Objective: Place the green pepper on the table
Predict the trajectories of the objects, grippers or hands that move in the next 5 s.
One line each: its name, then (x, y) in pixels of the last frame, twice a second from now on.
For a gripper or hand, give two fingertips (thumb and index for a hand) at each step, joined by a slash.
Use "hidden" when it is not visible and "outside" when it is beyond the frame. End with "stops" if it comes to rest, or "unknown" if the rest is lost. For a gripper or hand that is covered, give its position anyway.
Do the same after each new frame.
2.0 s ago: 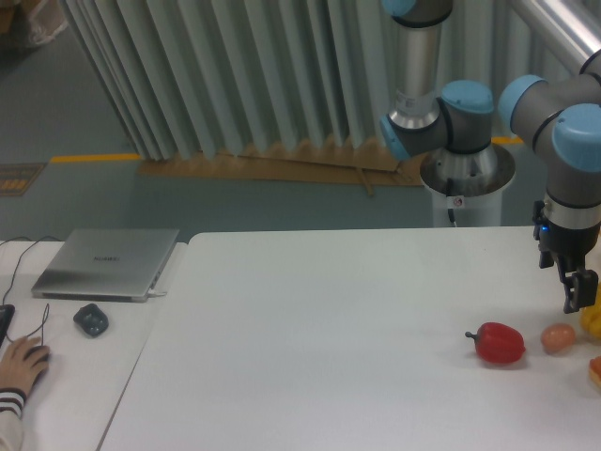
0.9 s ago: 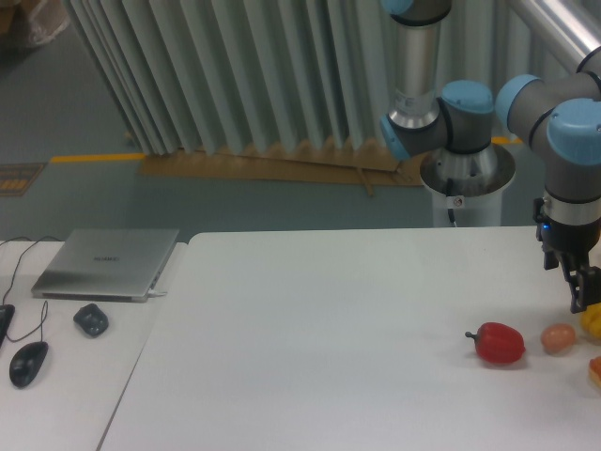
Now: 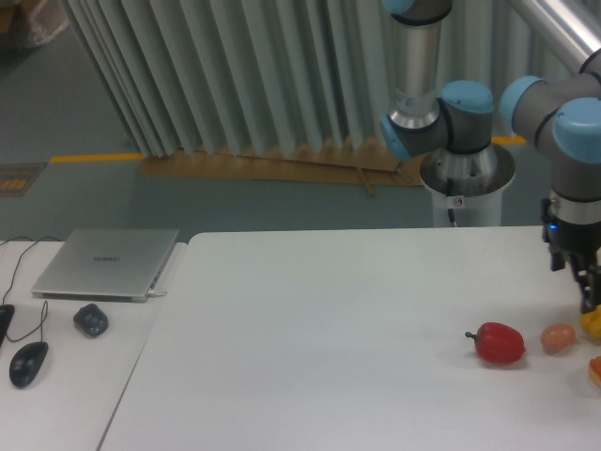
black computer mouse: (28, 364) (28, 364) (28, 364) (29, 362) (30, 359) (33, 359) (33, 360) (22, 369) (16, 384) (19, 381) (15, 387)
human hand: outside outside outside outside (8, 343)/(30, 335) (12, 346)/(35, 337) (11, 347)/(31, 338) (1, 357)/(17, 349) (0, 371)/(15, 362) (1, 367)/(18, 361) (0, 375)/(17, 368)

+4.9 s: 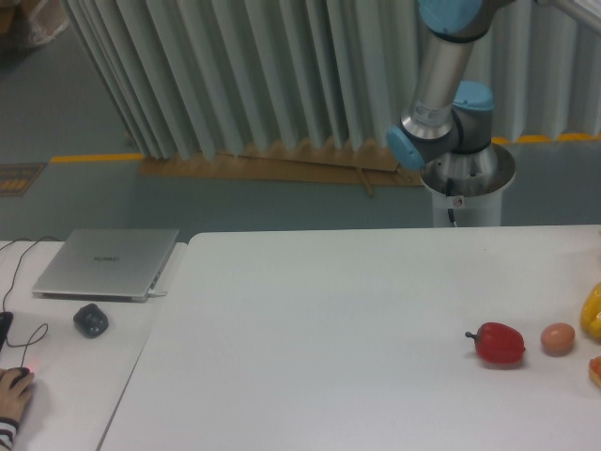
green pepper: hidden (599, 286) (567, 309) (534, 332) (540, 365) (527, 376) (525, 377) stops
black computer mouse: (13, 388) (25, 378) (26, 380) stops
black robot gripper: outside outside outside (554, 341)/(524, 324) (556, 372)/(526, 355) (541, 390)/(515, 370) (539, 391)/(514, 372) (538, 393)/(513, 373) (540, 394)/(509, 369) (536, 362)/(504, 337) (496, 314)/(478, 298)
human hand: (0, 376)/(16, 369) (4, 365)/(24, 357) outside outside outside outside outside outside outside outside outside

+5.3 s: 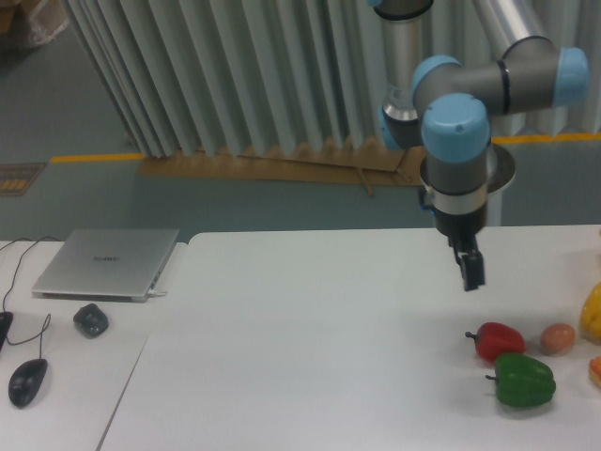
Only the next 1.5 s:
black robot gripper: (474, 288)/(464, 276) (464, 279)/(455, 269) (454, 271)/(447, 261) (446, 264)/(440, 256)

